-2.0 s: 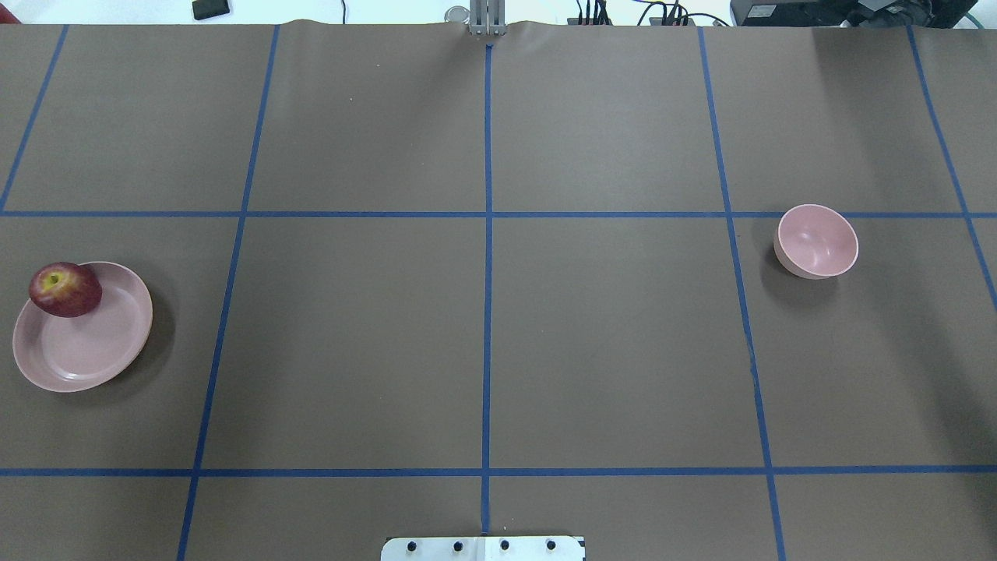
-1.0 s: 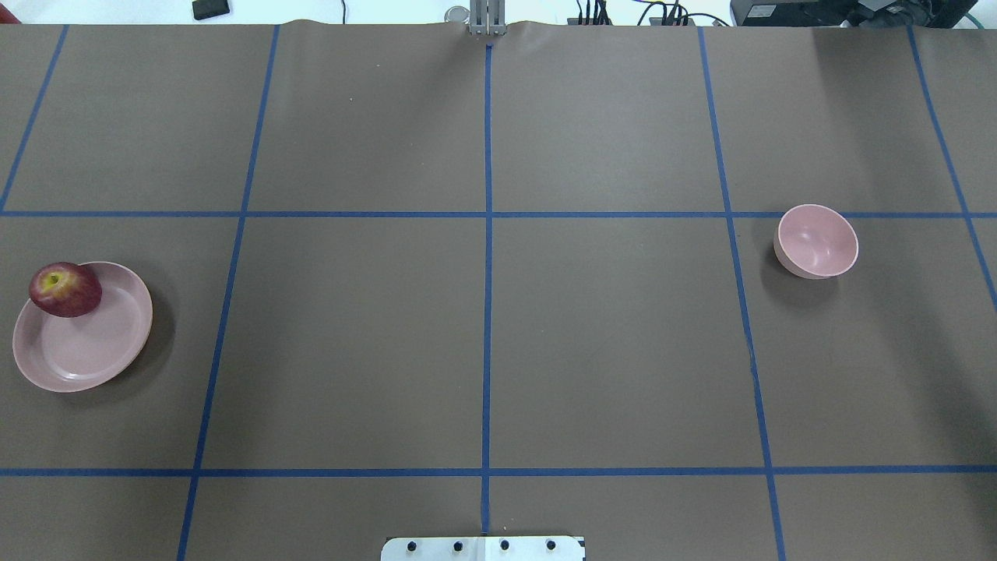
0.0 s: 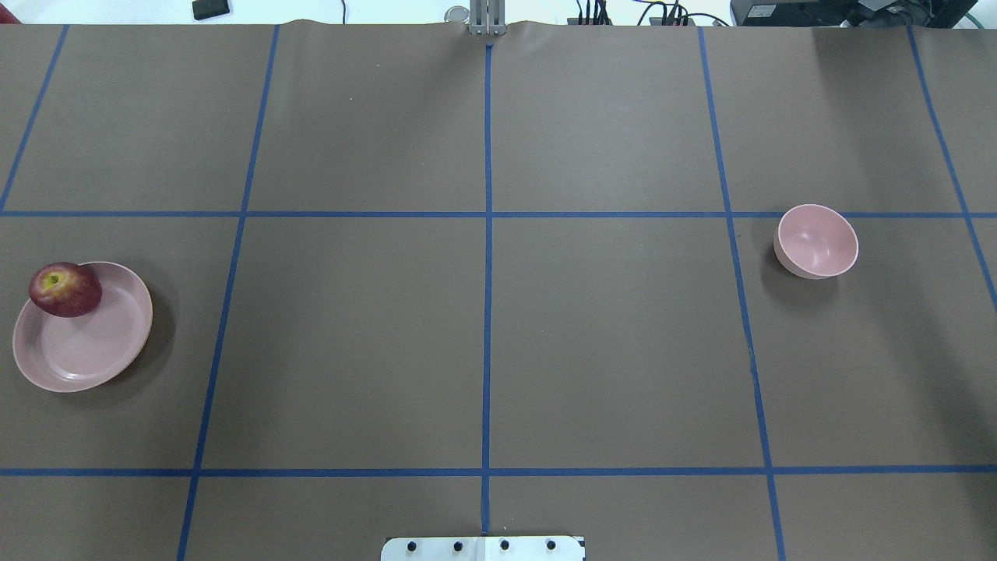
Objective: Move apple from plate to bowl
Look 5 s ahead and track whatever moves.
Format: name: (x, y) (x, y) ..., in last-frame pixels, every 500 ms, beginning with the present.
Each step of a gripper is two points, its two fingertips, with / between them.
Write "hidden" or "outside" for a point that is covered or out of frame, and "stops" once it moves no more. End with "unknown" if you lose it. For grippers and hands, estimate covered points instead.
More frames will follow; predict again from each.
pink bowl: (816, 242) (816, 242) (816, 242) (816, 242) (816, 242) (815, 242) (814, 244) (740, 213) (547, 187) (489, 183) (480, 199)
robot's right gripper: outside outside (981, 238)/outside (874, 244)/(917, 223) (833, 243)/(877, 229) (833, 247)/(867, 238) (844, 245)/(847, 244) (782, 221)/(784, 222) (593, 206)/(595, 207) (519, 202)/(522, 204) (515, 219)/(517, 220)

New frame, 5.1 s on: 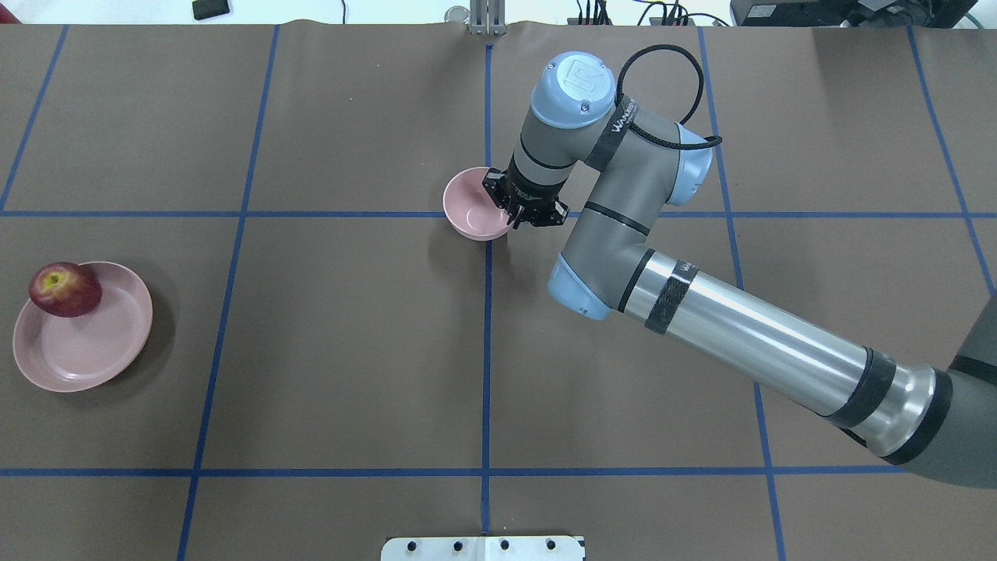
red apple: (65, 290) (65, 290) (65, 290) (65, 290) (65, 290) (65, 290) (68, 289) (76, 286) (85, 283) (111, 269) (291, 226)
robot's left gripper: outside outside outside outside/(43, 265) (9, 267)/(69, 270) (23, 273)/(82, 276) (28, 282)/(86, 286) (37, 288)/(94, 292) (59, 282)/(106, 286) (115, 251)/(164, 253) (304, 212)/(357, 217)
robot's right gripper: (515, 222)/(517, 223) (524, 196)/(542, 206) (711, 157)/(764, 182) (799, 193)/(855, 211) (802, 196)/(858, 213) (802, 197)/(858, 214) (802, 198)/(858, 215) (802, 198)/(858, 215) (799, 200)/(855, 217) (794, 204)/(851, 219) (785, 211)/(841, 225)

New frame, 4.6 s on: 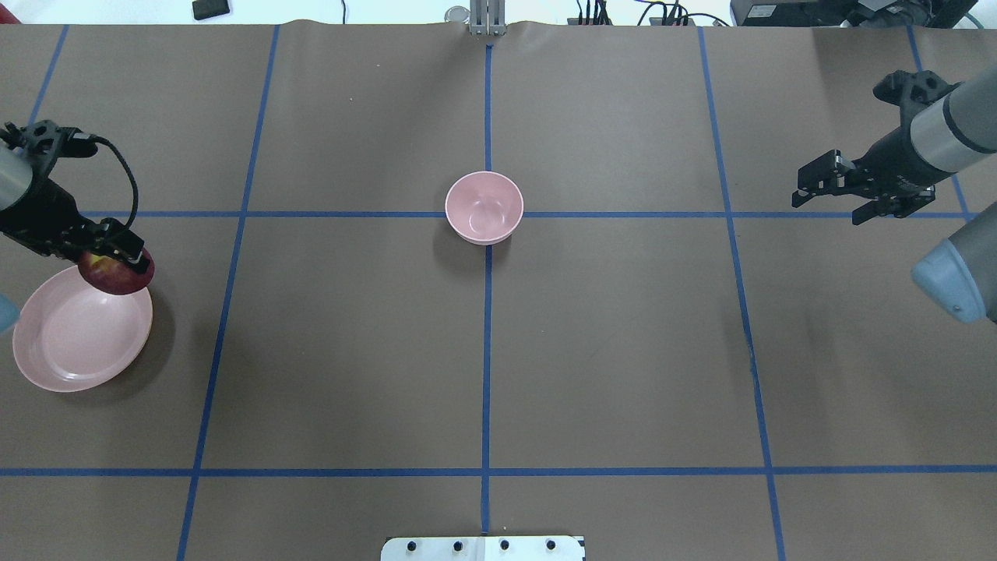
red apple: (115, 266) (320, 219) (400, 201) (460, 189) (484, 195) (484, 207) stops
robot's left gripper: (136, 241)/(185, 242) (332, 205)/(384, 211) (439, 166)/(489, 167) (461, 178)/(510, 180) (461, 199)/(508, 201) (458, 200)/(507, 202) (450, 195)/(506, 197) (389, 188)/(447, 184) (131, 166)/(189, 177) outside/(1, 200) outside
robot's right gripper: (793, 205)/(849, 220) (784, 212)/(840, 226) (781, 213)/(837, 227) (780, 213)/(836, 227) (779, 212)/(835, 227) (778, 212)/(834, 226) (778, 211)/(834, 225) (778, 209)/(834, 223) (810, 183)/(867, 197) (888, 155)/(951, 158) (922, 144)/(986, 143)

